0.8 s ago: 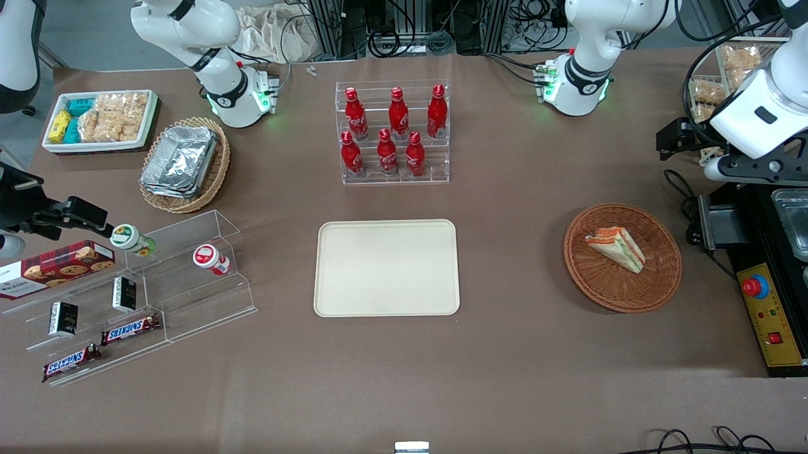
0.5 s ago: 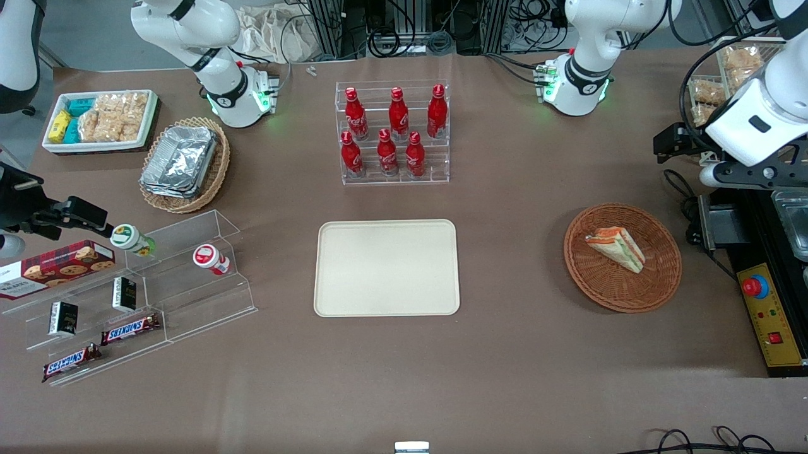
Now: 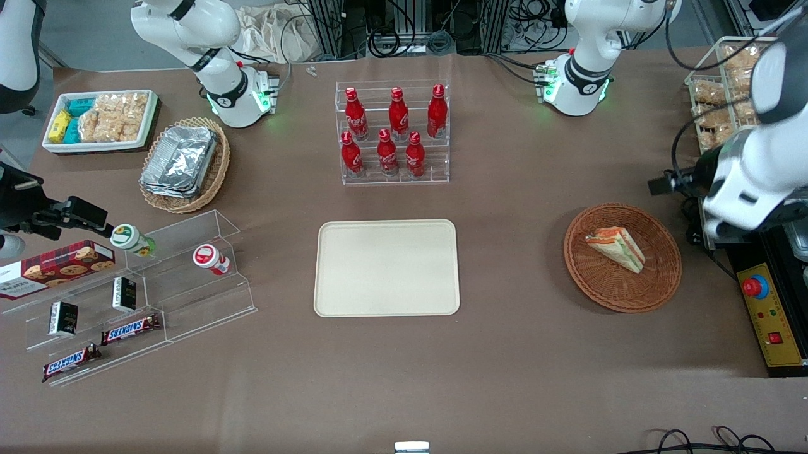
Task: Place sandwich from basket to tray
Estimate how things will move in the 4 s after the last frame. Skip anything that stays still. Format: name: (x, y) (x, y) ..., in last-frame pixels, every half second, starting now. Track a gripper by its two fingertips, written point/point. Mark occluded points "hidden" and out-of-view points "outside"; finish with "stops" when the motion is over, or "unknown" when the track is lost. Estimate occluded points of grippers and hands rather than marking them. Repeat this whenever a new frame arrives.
triangular sandwich: (617, 247) (617, 247) (617, 247) (622, 239) (592, 221) (521, 221) (444, 250) (435, 258) (438, 264)
gripper: (654, 189)/(702, 175) (629, 247)/(659, 221) (609, 250)/(634, 226) (613, 248)/(626, 233) (619, 206)/(626, 200) (513, 196)/(519, 194) (433, 219)/(438, 219) (429, 240)/(438, 241) (427, 242)/(458, 238)

